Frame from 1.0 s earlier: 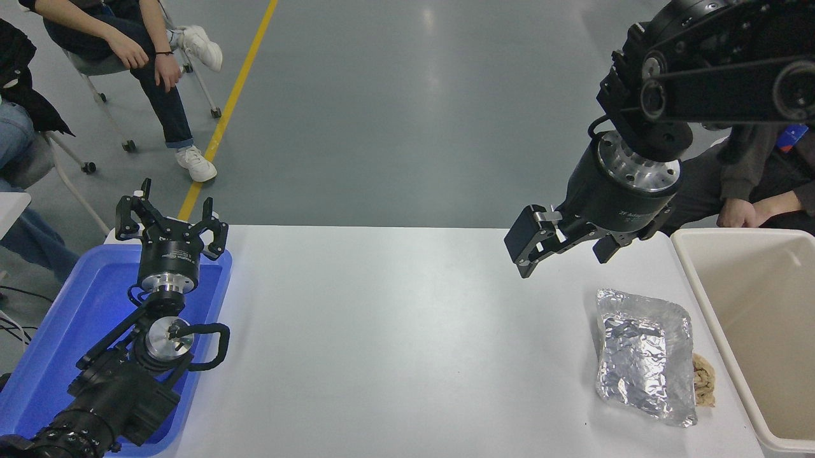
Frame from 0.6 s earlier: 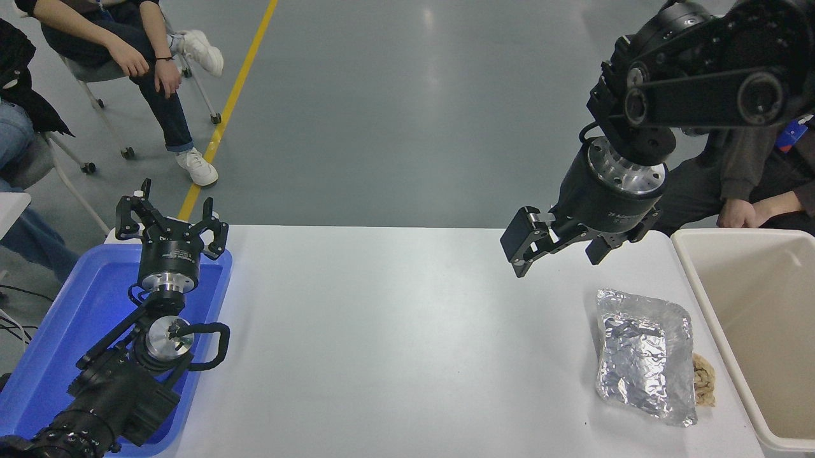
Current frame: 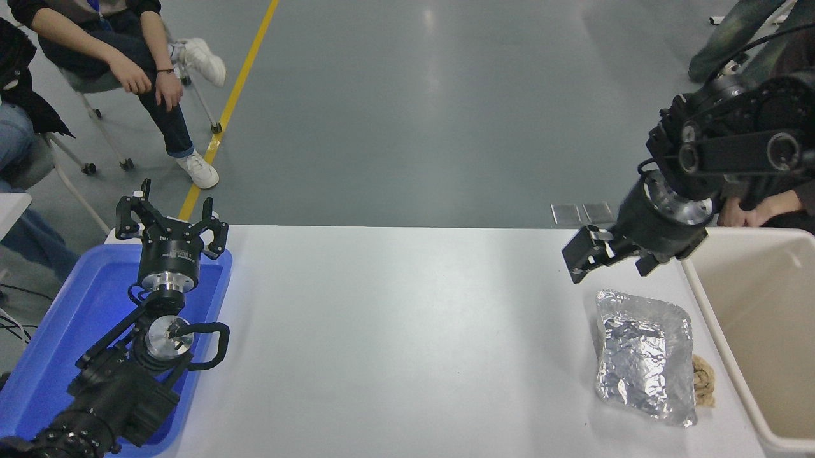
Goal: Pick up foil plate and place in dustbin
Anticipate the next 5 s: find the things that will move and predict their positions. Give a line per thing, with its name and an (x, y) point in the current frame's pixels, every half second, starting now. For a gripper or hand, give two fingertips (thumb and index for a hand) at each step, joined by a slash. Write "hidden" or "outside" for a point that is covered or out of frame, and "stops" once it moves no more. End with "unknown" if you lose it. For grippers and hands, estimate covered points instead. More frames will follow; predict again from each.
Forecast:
crumpled aluminium foil plate: (644, 356) (644, 356) (644, 356) (642, 356) (636, 354) (633, 353) (660, 328) (722, 259) (745, 233) (784, 242) (810, 270)
left person's right hand: (158, 103)/(168, 111) (158, 109)/(167, 118) (155, 108)/(166, 117) (153, 102)/(164, 112) (148, 96)/(161, 107) (145, 90)/(158, 104) (149, 90)/(162, 107) (152, 94)/(164, 111) stops
robot's right gripper: (580, 275)/(642, 269) (668, 334)/(727, 337) (660, 355)/(716, 363) (646, 354)/(698, 362) (663, 366)/(668, 367) (665, 364)/(665, 364) (703, 320)/(703, 320) (784, 240)/(784, 240) outside outside outside

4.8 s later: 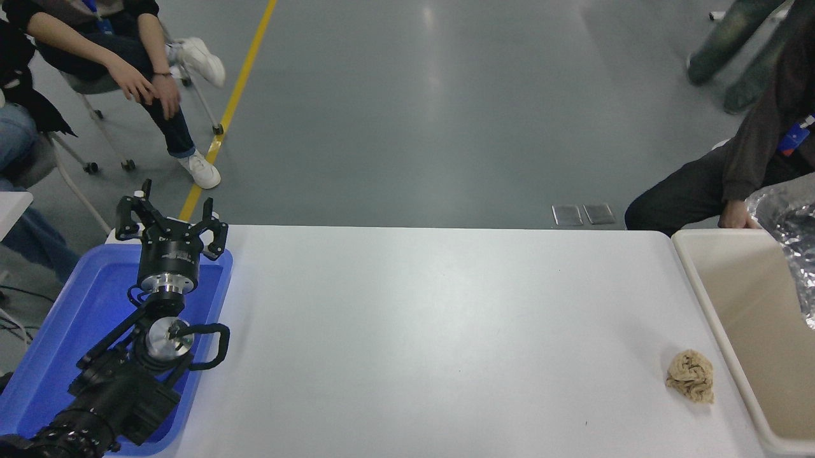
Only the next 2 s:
crumpled aluminium foil plate: (814, 247) (804, 303) (797, 336) hidden hidden
left person's left hand: (155, 92)/(150, 104) (150, 83)/(146, 95) (150, 75)/(145, 87) stops
left person's right hand: (154, 100)/(167, 118) (151, 93)/(167, 110) (150, 86)/(166, 103) stops
robot's right gripper: outside outside (814, 319)/outside (744, 314)/(807, 322) (654, 276)/(712, 288)

